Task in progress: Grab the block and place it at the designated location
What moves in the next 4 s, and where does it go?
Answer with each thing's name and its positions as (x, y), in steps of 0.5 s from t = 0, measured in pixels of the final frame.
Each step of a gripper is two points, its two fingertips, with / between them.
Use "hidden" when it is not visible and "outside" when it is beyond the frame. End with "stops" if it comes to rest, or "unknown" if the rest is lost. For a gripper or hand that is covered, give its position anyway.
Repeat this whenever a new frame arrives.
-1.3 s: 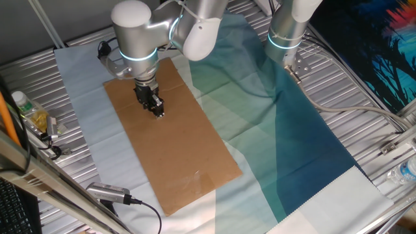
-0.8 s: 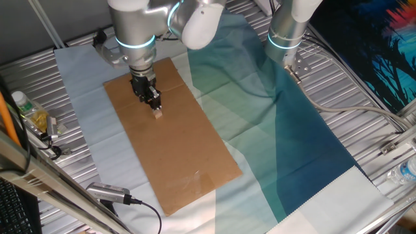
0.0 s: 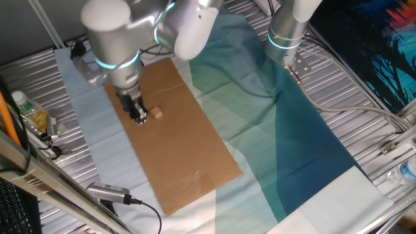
gripper: (140, 124)/(134, 118) (143, 133)/(143, 133) (157, 136)/(157, 136) (163, 140)/(163, 140) stops

